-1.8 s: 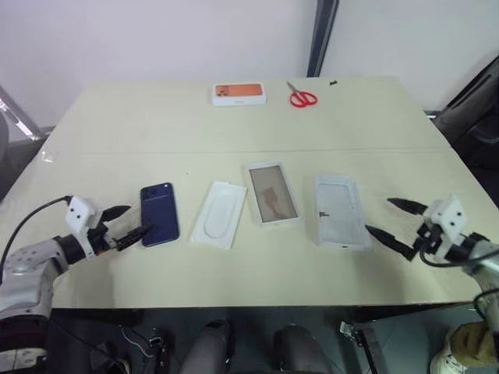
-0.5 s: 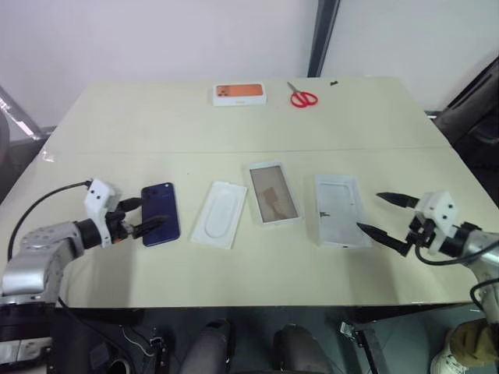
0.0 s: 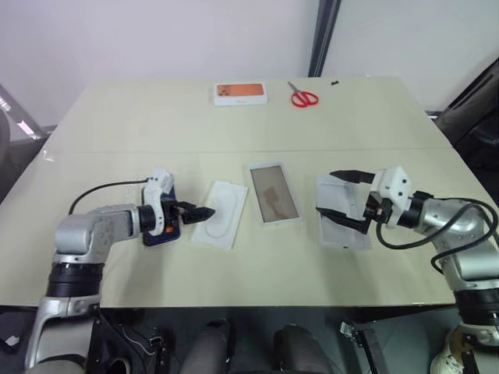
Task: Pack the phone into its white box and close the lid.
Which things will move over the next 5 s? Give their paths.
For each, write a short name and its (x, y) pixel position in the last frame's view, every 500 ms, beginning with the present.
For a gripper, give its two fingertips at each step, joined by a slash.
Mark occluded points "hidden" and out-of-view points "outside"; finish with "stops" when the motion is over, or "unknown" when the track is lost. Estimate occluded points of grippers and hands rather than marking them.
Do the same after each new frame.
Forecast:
white insert tray: (220, 215) (220, 215) (226, 214) (225, 199) (223, 182) (228, 172) (241, 182) (249, 200) (251, 204) stops
white box base with brown interior: (274, 194) (274, 194) (274, 194) (274, 194) (269, 197) (261, 201) (253, 206) stops
left gripper: (199, 207)/(216, 211) (211, 213)/(218, 210) (211, 217)/(215, 215) (211, 203)/(214, 201) (209, 187)/(212, 185) (213, 178)/(216, 176) (225, 187)/(228, 185) (234, 199)/(238, 196) (228, 194)/(238, 192) (202, 189)/(217, 195) (192, 187)/(208, 198)
right gripper: (329, 173)/(316, 208) (331, 178)/(316, 211) (330, 177)/(313, 209) (282, 196)/(276, 231) (269, 214)/(265, 231) (254, 221)/(252, 236) (262, 208)/(258, 236) (289, 192)/(283, 220) (274, 181)/(267, 202) (248, 185)/(245, 194) (250, 205)/(249, 207)

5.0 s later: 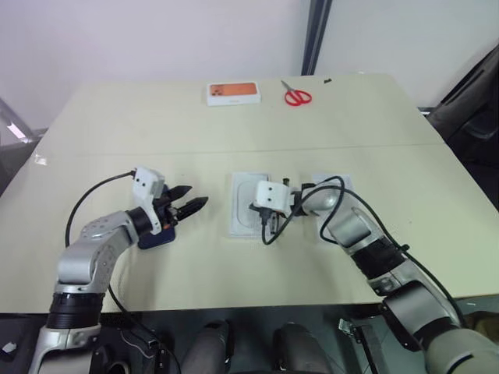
dark blue phone: (159, 214) (159, 214) (153, 217) (150, 218) (161, 216) (180, 212) (183, 211) (182, 208) (178, 208) (175, 201) (179, 194)
left gripper: (192, 187)/(208, 198) (196, 187)/(214, 199) (159, 199)/(171, 201) (136, 209)/(144, 205) (146, 214)/(155, 209) (166, 213)/(176, 208) (175, 214)/(186, 209) (181, 216)/(191, 211) (178, 217)/(184, 214) (177, 207)/(182, 205) (182, 200)/(186, 197)
right gripper: (250, 205)/(249, 207) (247, 206)/(246, 209) (217, 197)/(215, 199) (196, 196)/(194, 199) (193, 206)/(191, 209) (196, 208)/(195, 211) (197, 209)/(196, 211) (197, 209)/(196, 211) (199, 207)/(198, 210) (220, 203)/(217, 214) (241, 213)/(238, 228)

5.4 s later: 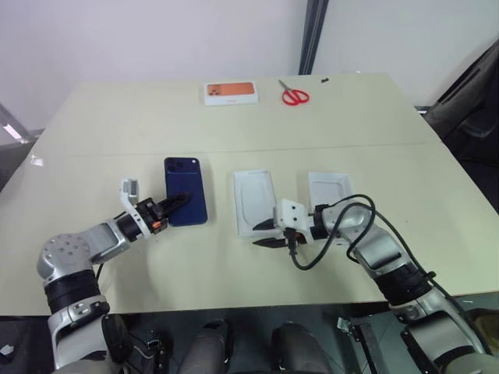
dark blue phone: (186, 192) (191, 187) (196, 178) (208, 188) (220, 197) (233, 206) (231, 210) (233, 210) (248, 210) (271, 211) (295, 211)
white insert tray: (255, 203) (244, 205) (228, 209) (229, 209) (230, 209) (232, 209) (232, 209) (234, 209) (249, 210) (272, 210) (296, 211)
white box base with brown interior: (255, 204) (244, 207) (228, 210) (230, 211) (231, 211) (232, 211) (232, 211) (234, 211) (249, 211) (272, 212) (296, 213)
white box lid with blue phone picture: (340, 211) (340, 211) (340, 211) (340, 211) (340, 211) (340, 211) (340, 211) (340, 211) (342, 211) (353, 210) (364, 210)
left gripper: (187, 198)/(191, 196) (193, 192)/(197, 190) (198, 185)/(202, 182) (204, 192)/(208, 189) (210, 199)/(215, 194) (216, 205)/(221, 199) (205, 202)/(209, 198) (198, 202)/(202, 200) (225, 212)/(227, 210) (248, 212)/(250, 210) (271, 211)/(274, 210)
right gripper: (252, 229)/(252, 243) (238, 229)/(237, 242) (220, 224)/(218, 248) (234, 208)/(229, 243) (249, 198)/(242, 231) (264, 189)/(255, 220) (263, 190)/(256, 215) (260, 197)/(258, 203) (268, 202)/(267, 203) (291, 203)/(290, 205) (314, 203)/(313, 206)

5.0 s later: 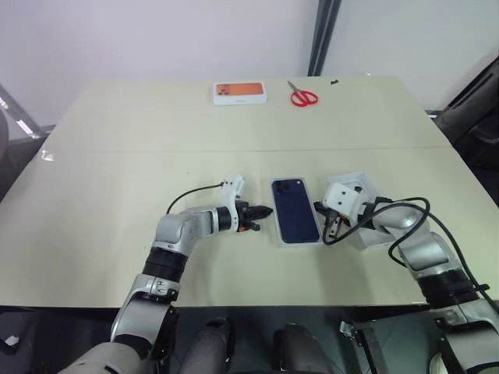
white box lid with blue phone picture: (364, 210) (364, 210) (364, 210) (364, 210) (366, 210) (361, 207) (326, 195) (292, 183) (321, 190) (328, 189) (329, 186)
left gripper: (271, 211)/(274, 210) (247, 203)/(254, 211) (217, 193)/(229, 211) (203, 191)/(216, 218) (204, 198)/(215, 228) (207, 200)/(217, 232) (208, 194)/(220, 224) (209, 187)/(222, 216) (207, 187)/(221, 215) (209, 186)/(223, 214) (214, 186)/(228, 215)
right gripper: (314, 203)/(313, 206) (328, 199)/(319, 207) (345, 193)/(326, 208) (356, 203)/(333, 218) (354, 220)/(338, 230) (351, 222)/(344, 226) (322, 206)/(318, 207) (294, 189)/(290, 187) (331, 208)/(326, 210) (347, 200)/(330, 211) (337, 199)/(316, 213)

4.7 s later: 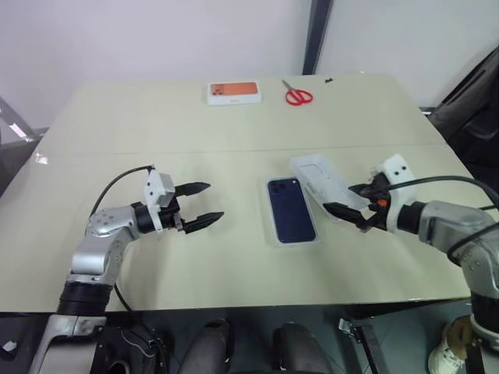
white box lid with blue phone picture: (329, 188) (330, 185) (332, 187) (333, 188) (334, 189) (333, 189) (363, 206) (384, 224) (384, 223) (395, 227) (397, 227)
left gripper: (211, 185)/(225, 213) (216, 187)/(230, 216) (216, 190)/(231, 217) (217, 189)/(233, 217) (219, 189)/(235, 217) (221, 189)/(236, 217) (221, 189)/(236, 216) (224, 187)/(239, 214) (224, 187)/(239, 214) (226, 195)/(235, 228) (229, 199)/(236, 233)
right gripper: (348, 188)/(323, 205) (330, 206)/(311, 219) (332, 207)/(314, 223) (347, 205)/(328, 222) (350, 203)/(340, 228) (349, 210)/(348, 224) (369, 235)/(366, 242) (394, 259)/(392, 265) (391, 230)/(392, 263) (369, 217)/(351, 233) (368, 220)/(350, 229)

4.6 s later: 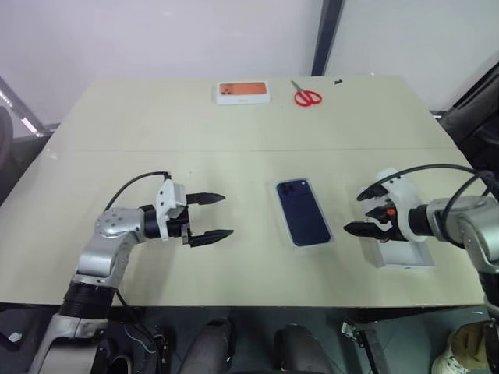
white box lid with blue phone picture: (397, 228) (397, 227) (398, 225) (398, 224) (373, 181) (285, 146) (262, 190) (261, 203) (270, 207) (283, 210) (284, 212)
left gripper: (226, 197)/(234, 231) (229, 199)/(237, 234) (233, 201)/(240, 237) (235, 202)/(242, 237) (232, 198)/(241, 231) (225, 187)/(238, 217) (223, 184)/(235, 208) (241, 203)/(246, 212) (255, 211)/(258, 212) (266, 205)/(268, 207) (251, 212)/(253, 213)
right gripper: (365, 214)/(343, 228) (368, 221)/(352, 229) (371, 227)/(362, 231) (374, 231)/(370, 231) (358, 189)/(354, 189) (278, 160)/(274, 158) (260, 202)/(256, 200) (258, 209)/(254, 206) (279, 202)/(274, 202) (321, 183)/(313, 189) (320, 190)/(316, 193)

